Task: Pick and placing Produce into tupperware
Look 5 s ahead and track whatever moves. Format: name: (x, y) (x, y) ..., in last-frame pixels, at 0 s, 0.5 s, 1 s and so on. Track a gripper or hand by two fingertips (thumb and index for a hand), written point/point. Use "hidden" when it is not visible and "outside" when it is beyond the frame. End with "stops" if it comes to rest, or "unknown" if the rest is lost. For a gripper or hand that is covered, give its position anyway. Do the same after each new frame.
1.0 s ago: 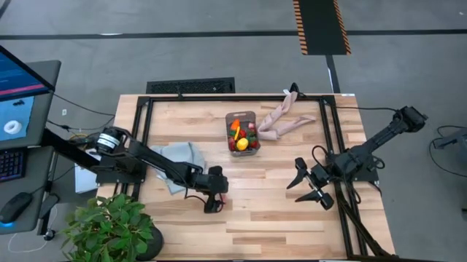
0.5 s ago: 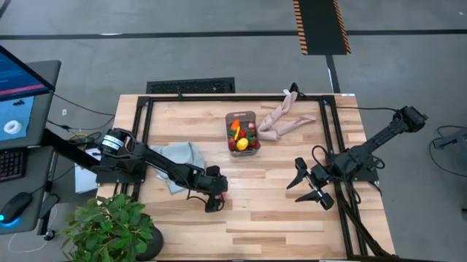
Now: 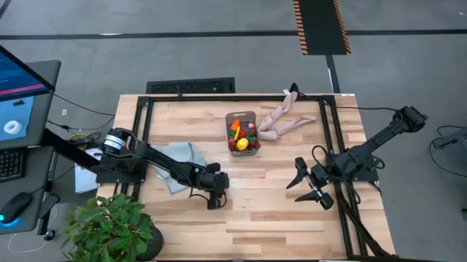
robot's left gripper: (224, 187)/(224, 193) (244, 171)/(243, 177) (243, 134)/(244, 139) (243, 130)/(246, 139) (260, 137)/(259, 147) (230, 137)/(228, 149) (198, 161)/(195, 174) (192, 173)/(188, 185) (189, 174)/(185, 186) (181, 160)/(178, 172) (182, 163)/(179, 175)
robot's right gripper: (295, 201)/(287, 188) (294, 199)/(286, 186) (291, 200)/(284, 188) (284, 190)/(280, 177) (287, 183)/(282, 170) (306, 179)/(300, 166) (302, 181)/(297, 168) (297, 176)/(294, 162) (299, 175)/(294, 162) (300, 176)/(295, 162) (299, 165)/(296, 152)

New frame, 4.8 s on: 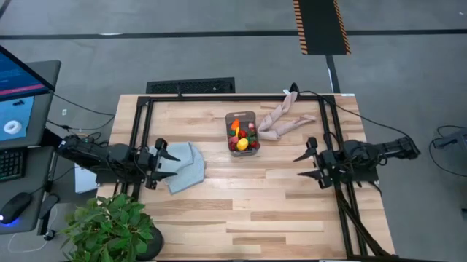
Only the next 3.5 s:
human hand: outside outside outside outside (21, 232)/(11, 230) (20, 221)/(8, 210) (21, 219)/(14, 205) (22, 220)/(15, 198)
robot's right gripper: (298, 174)/(294, 161) (297, 162)/(294, 149) (292, 156)/(291, 146) stops

